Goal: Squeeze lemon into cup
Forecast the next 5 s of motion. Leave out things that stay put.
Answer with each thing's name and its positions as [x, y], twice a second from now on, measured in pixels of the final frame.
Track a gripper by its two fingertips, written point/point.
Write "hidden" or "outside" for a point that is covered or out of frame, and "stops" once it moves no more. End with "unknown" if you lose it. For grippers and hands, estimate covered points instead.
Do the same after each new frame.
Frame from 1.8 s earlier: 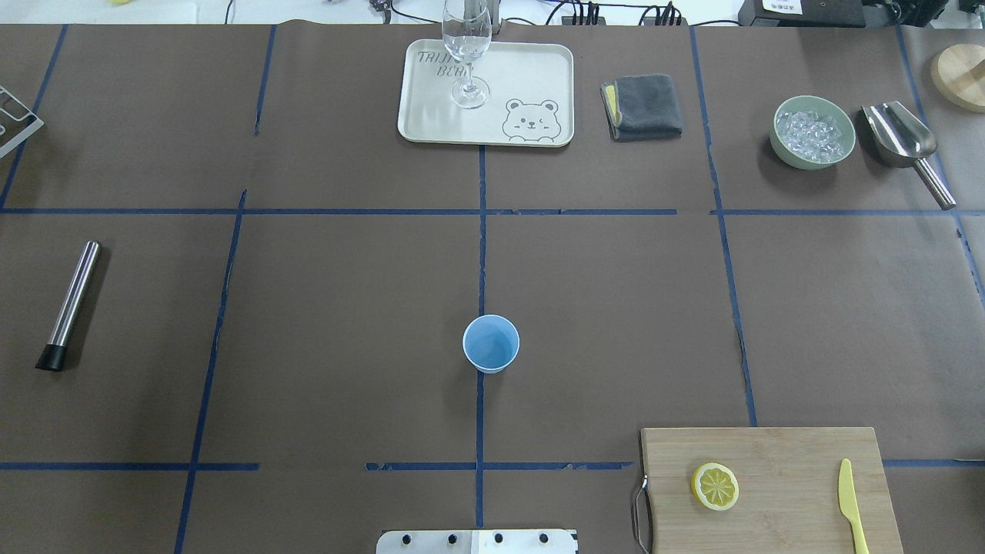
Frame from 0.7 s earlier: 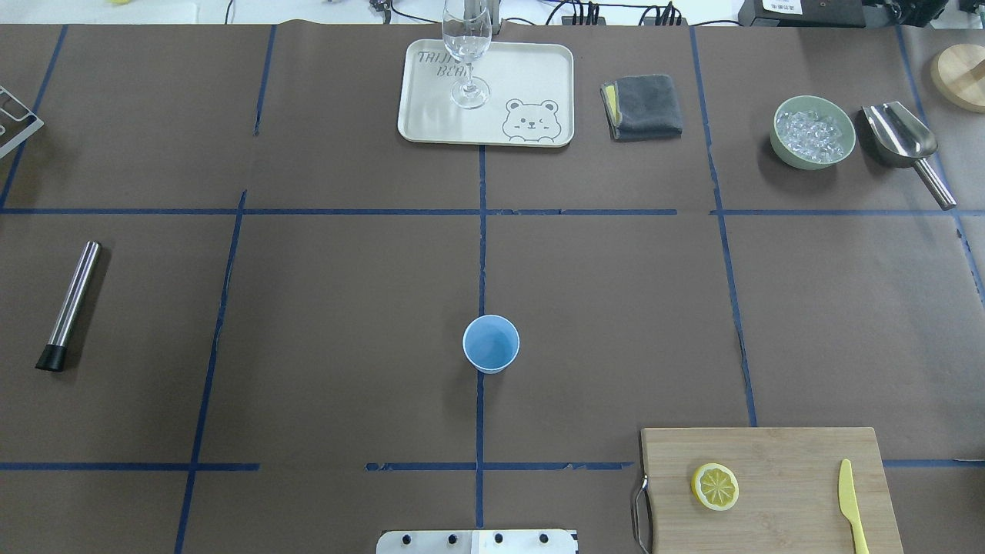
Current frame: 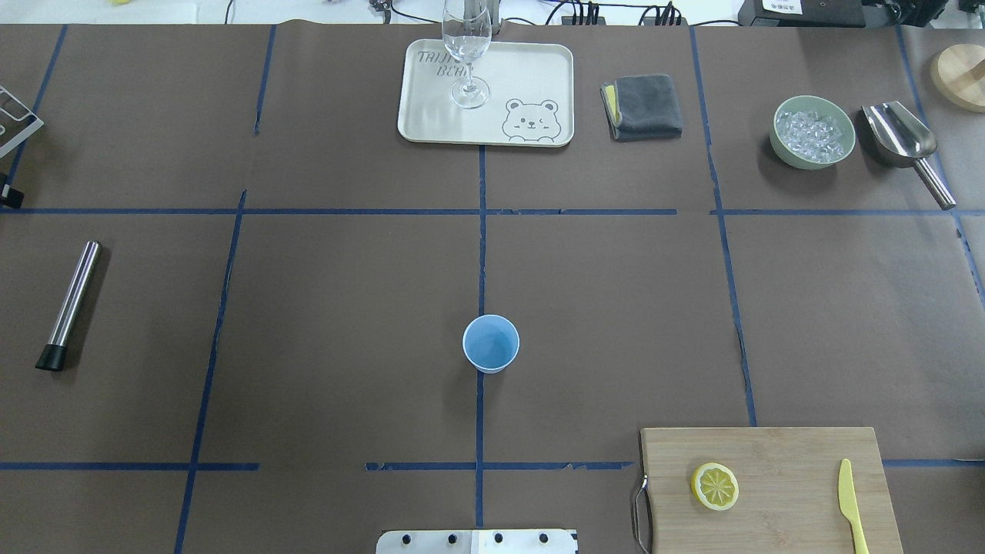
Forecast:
robot's left gripper: outside/[32, 196] outside/[49, 189] stops
robot's right gripper: outside [867, 228]/[925, 241] [759, 287]/[818, 297] [698, 369]/[758, 374] [679, 429]/[741, 430] [676, 458]/[738, 455] [677, 479]/[739, 475] [682, 487]/[744, 483] [683, 491]/[743, 487] [687, 489]/[736, 486] [690, 487]/[733, 485]

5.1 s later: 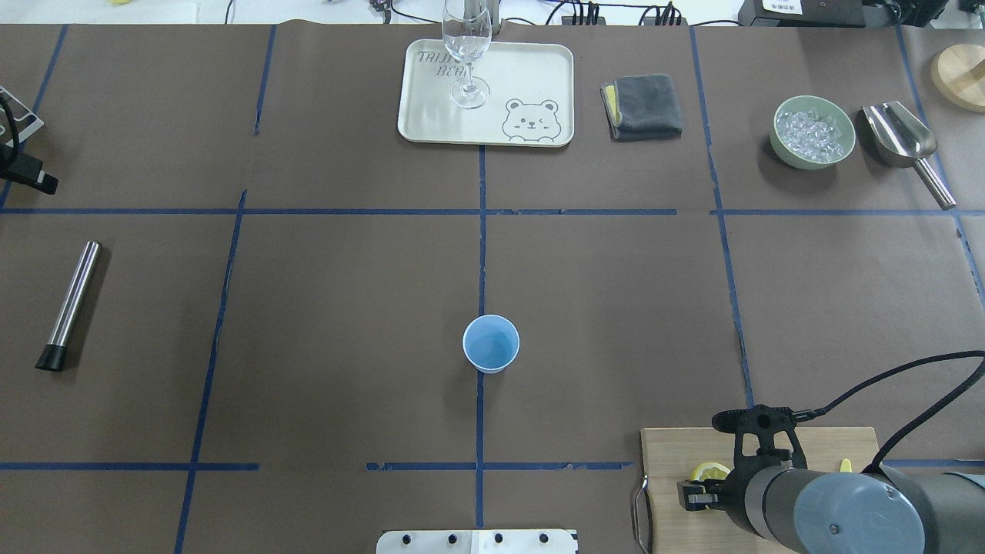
lemon slice: [716, 486] [716, 484] [704, 464] [692, 442] [667, 414] [554, 336] [497, 309] [485, 317] [488, 334] [491, 349] [491, 351]
robot's right gripper: [690, 487]/[732, 484] [700, 486]/[737, 484] [705, 480]/[732, 478] [696, 464]/[731, 464] [647, 413]/[682, 417] [528, 320]/[561, 326] [471, 293]/[504, 301] [468, 315]/[501, 322] [474, 336]/[509, 343] [468, 337]/[520, 347] [486, 317]/[552, 330]

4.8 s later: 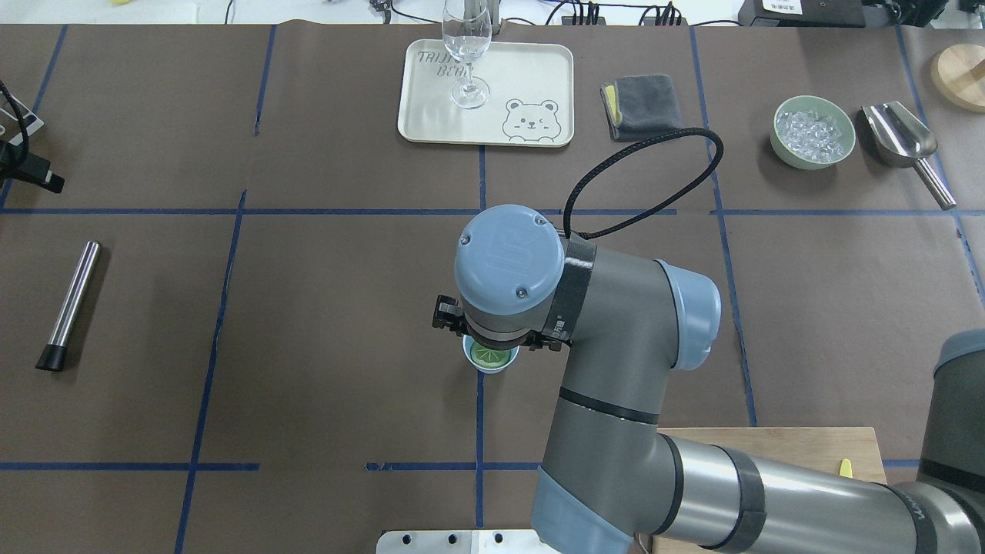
steel muddler with black tip: [69, 306] [69, 306] [69, 306] [69, 306] [69, 306] [69, 306] [69, 306] [86, 248] [105, 185] [142, 141] [238, 133]
robot's left gripper: [2, 181]/[57, 186] [17, 194]/[71, 199] [19, 237]/[74, 239] [53, 275]/[106, 279] [55, 286]/[108, 291] [51, 288]/[102, 292] [66, 293]/[90, 296] [79, 270]/[95, 273] [98, 182]/[116, 187] [156, 112]/[176, 117] [248, 118]/[268, 122]
robot's right gripper: [467, 329]/[533, 341] [570, 270]/[636, 278] [703, 206]/[771, 203] [813, 186]/[880, 175] [840, 182]/[908, 171] [841, 181]/[909, 169] [842, 180]/[909, 169] [850, 178]/[918, 167] [910, 183]/[979, 174] outside outside

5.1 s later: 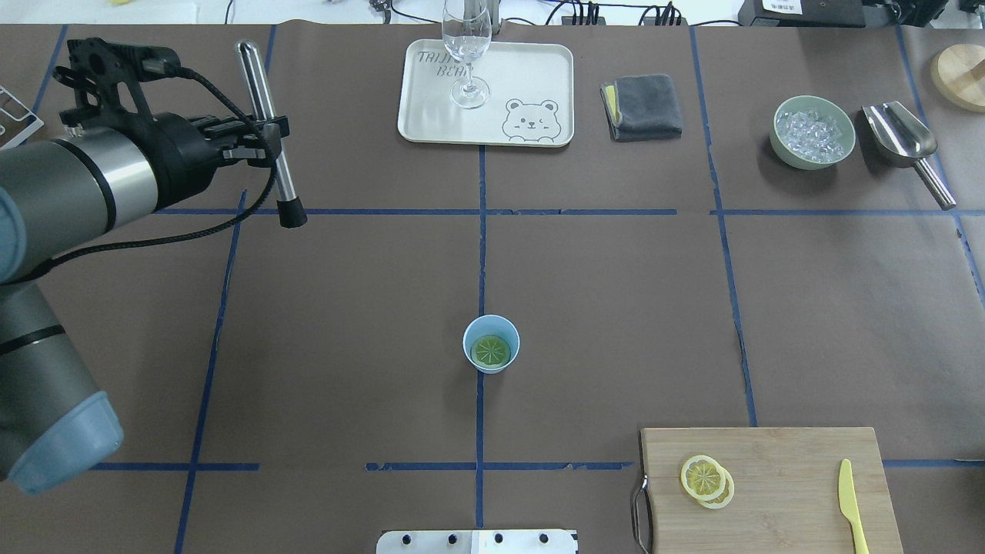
steel muddler with black tip: [271, 135] [342, 151] [388, 205] [427, 255] [458, 276] [484, 282] [502, 282] [491, 274] [485, 275] [487, 280] [488, 287]
robot's left gripper: [267, 120]/[287, 123] [349, 141]/[370, 144] [385, 191]/[408, 194] [414, 235]/[437, 242] [461, 260]/[484, 266] [478, 264]/[500, 271] [499, 267]/[521, 275] [485, 254]/[506, 262] [478, 253]/[497, 260] [481, 258]/[501, 265] [482, 264]/[501, 271]

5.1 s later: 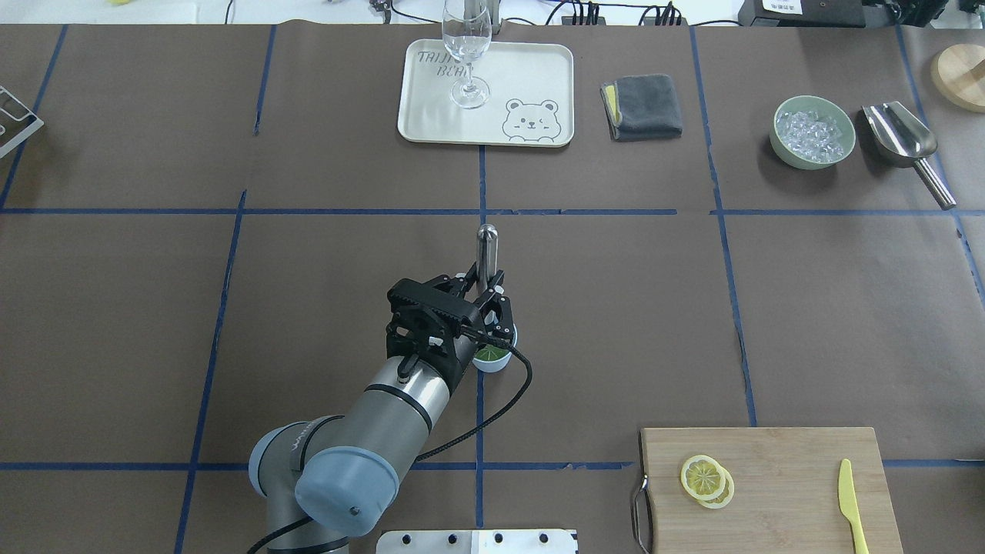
steel muddler with black tip: [488, 289] [489, 289] [498, 266] [485, 215] [369, 174] [254, 196] [174, 239] [143, 278] [133, 296] [140, 304] [145, 314]
robot's left gripper: [481, 266]/[500, 273] [481, 268]/[500, 275] [494, 251]/[514, 258] [471, 190]/[491, 200] [364, 156]/[381, 165] [256, 175]/[273, 182] [172, 223]/[191, 227] [142, 265]/[162, 264] [128, 282]/[146, 282] [138, 290]/[155, 290] [142, 301]/[160, 302]

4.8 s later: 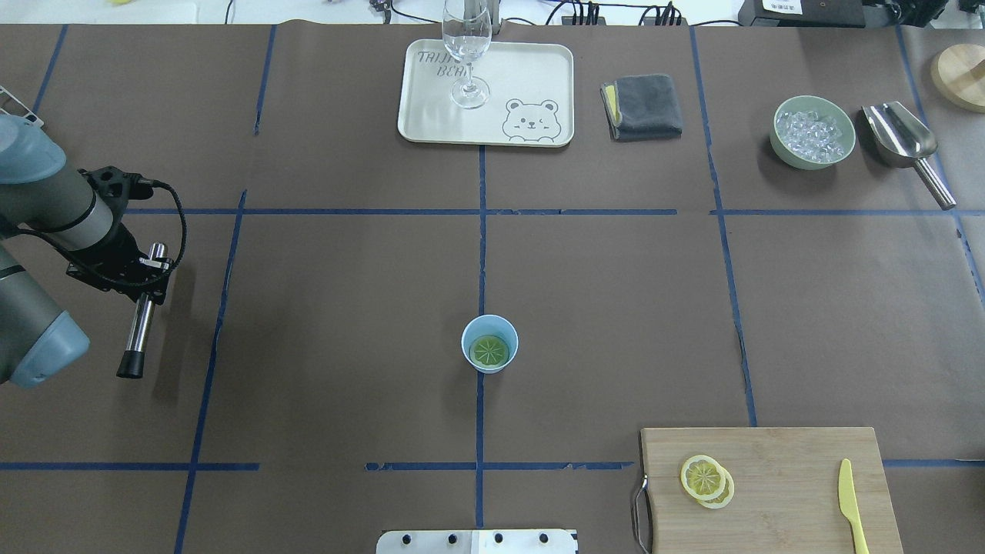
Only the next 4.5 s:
robot's left gripper: [141, 298]/[159, 298] [141, 306]/[159, 307] [118, 303]/[173, 306] [111, 246]/[170, 249] outside/[56, 174] outside outside outside outside outside

